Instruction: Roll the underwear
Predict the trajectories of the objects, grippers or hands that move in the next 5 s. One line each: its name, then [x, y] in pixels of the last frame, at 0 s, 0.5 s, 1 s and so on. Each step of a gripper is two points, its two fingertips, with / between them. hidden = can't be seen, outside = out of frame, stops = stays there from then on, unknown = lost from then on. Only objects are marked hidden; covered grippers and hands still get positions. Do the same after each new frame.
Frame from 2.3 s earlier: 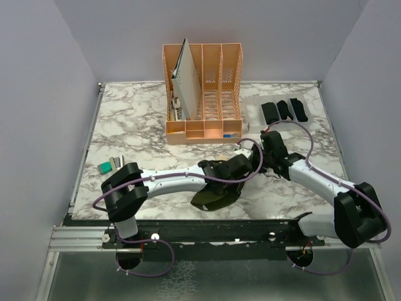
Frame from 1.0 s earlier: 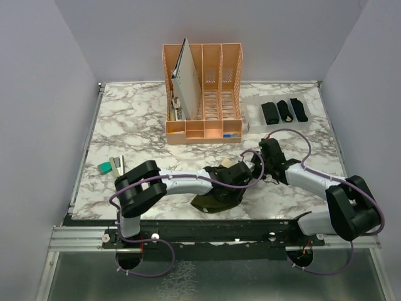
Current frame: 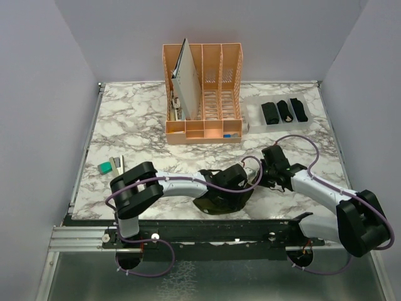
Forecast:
olive green underwear with cream waistband: [227, 193] [228, 192] [229, 191] [230, 190] [231, 189] [229, 190] [231, 189] [230, 185] [229, 184] stops
robot's left gripper: [239, 209]/[240, 209] [232, 208]/[242, 214] [215, 193]/[228, 198] [201, 195]/[213, 197] [202, 199]/[211, 201] [201, 193]/[214, 196] [205, 204]/[216, 207] [204, 202]/[218, 205] [206, 188]/[223, 192] [200, 184]/[216, 187] [200, 183]/[217, 186]
robot's right gripper: [255, 182]/[255, 182] [252, 179]/[260, 182] [242, 170]/[244, 171] [231, 166]/[232, 166] [233, 162]/[234, 163] [231, 153]/[233, 154] [236, 169]/[237, 169] [231, 163]/[235, 163] [244, 162]/[254, 165] [246, 182]/[255, 186] [244, 178]/[254, 184]

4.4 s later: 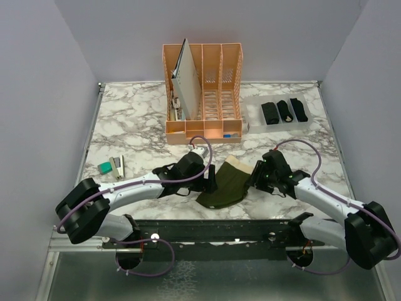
olive green underwear with cream waistband: [227, 184] [227, 184] [227, 184] [228, 182] [226, 178] [223, 174] [220, 176] [218, 178] [216, 178] [212, 180] [210, 179]
robot's left gripper: [200, 184]/[217, 187] [200, 183]/[217, 186] [199, 183]/[216, 186] [198, 185]/[215, 188] [198, 184]/[215, 186] [193, 178]/[209, 177] [176, 176]/[192, 171] [165, 177]/[181, 170] [159, 178]/[176, 171] [159, 178]/[175, 170] [163, 176]/[178, 169]
robot's right gripper: [247, 182]/[257, 187] [245, 180]/[254, 185] [243, 181]/[250, 185] [247, 180]/[247, 180] [244, 169]/[244, 169] [234, 160]/[234, 160] [222, 162]/[223, 161] [214, 166]/[214, 166] [208, 169]/[209, 168] [202, 171]/[206, 170] [199, 162]/[204, 161]

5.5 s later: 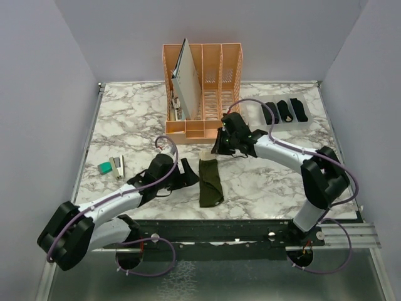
robot's left gripper: [185, 182]/[200, 179] [191, 181]/[204, 178] [189, 183]/[203, 179] [198, 177]/[209, 174] [205, 183]/[213, 180] [206, 183]/[212, 181] [209, 181]/[210, 180] [207, 183]/[207, 183] [203, 185]/[203, 185] stops
robot's right gripper: [212, 153]/[213, 153] [204, 155]/[204, 155] [205, 154]/[207, 154] [214, 149]/[217, 149] [222, 171]/[225, 172] [220, 178]/[223, 178] [220, 181]/[223, 181] [219, 181]/[222, 182] [213, 182]/[215, 182] [211, 190]/[212, 190] [218, 184]/[223, 184]

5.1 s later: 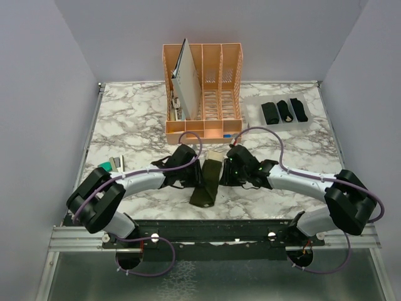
olive green underwear with cream waistband: [207, 180] [207, 180] [207, 180] [207, 180] [207, 180] [207, 180] [212, 183] [220, 187] [220, 189] [220, 186] [219, 184]
robot's left gripper: [200, 184]/[205, 183] [195, 179]/[208, 177] [197, 182]/[205, 182] [199, 184]/[200, 184] [190, 179]/[202, 178] [180, 192]/[192, 190] [188, 194]/[199, 192] [198, 203]/[209, 204] [199, 206]/[212, 204] [203, 193]/[217, 188] [201, 171]/[216, 167]
robot's right gripper: [221, 182]/[226, 182] [219, 186]/[225, 187] [220, 189]/[226, 190] [220, 189]/[227, 189] [207, 159]/[212, 159] [195, 160]/[199, 159] [209, 160]/[213, 158] [230, 171]/[235, 170] [235, 181]/[241, 180] [233, 184]/[239, 183] [223, 189]/[229, 190]

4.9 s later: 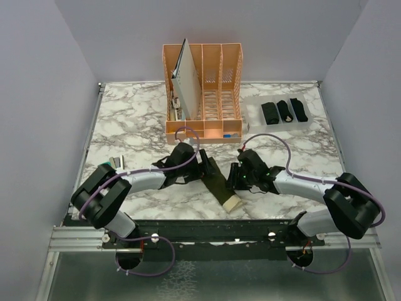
olive green underwear with cream waistband: [219, 184] [219, 183] [219, 183] [219, 183] [220, 183] [221, 183] [223, 184] [224, 184] [222, 185] [214, 182] [205, 179]
robot's left gripper: [201, 176]/[215, 171] [200, 164]/[215, 161] [195, 169]/[210, 166] [193, 174]/[209, 171] [194, 178]/[209, 175] [200, 182]/[216, 180] [209, 182]/[223, 181] [208, 183]/[223, 182] [204, 186]/[219, 185] [194, 195]/[210, 192] [191, 202]/[204, 196]
robot's right gripper: [225, 188]/[232, 188] [220, 189]/[227, 190] [232, 190]/[240, 191] [224, 194]/[229, 194] [227, 190]/[227, 190] [234, 193]/[234, 193] [234, 189]/[242, 190] [236, 201]/[247, 203] [232, 205]/[237, 207] [226, 206]/[228, 207] [213, 201]/[214, 202]

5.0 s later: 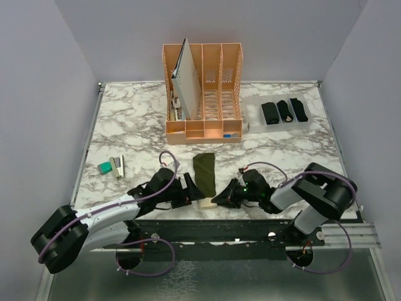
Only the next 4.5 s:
olive green underwear with cream waistband: [205, 179] [203, 178] [201, 177] [201, 177] [199, 177] [197, 176] [197, 177] [201, 179] stops
robot's left gripper: [191, 202]/[205, 196] [192, 204]/[203, 198] [193, 205]/[200, 200] [197, 202]/[200, 198] [198, 200]/[200, 199] [191, 197]/[193, 196] stops
robot's right gripper: [212, 201]/[213, 202] [208, 199]/[209, 200] [208, 198]/[209, 200] [208, 198]/[209, 200] [207, 200]/[208, 201] [206, 193]/[213, 195] [208, 200]/[212, 188] [203, 210]/[202, 199] [204, 209]/[201, 199] [199, 207]/[196, 200]

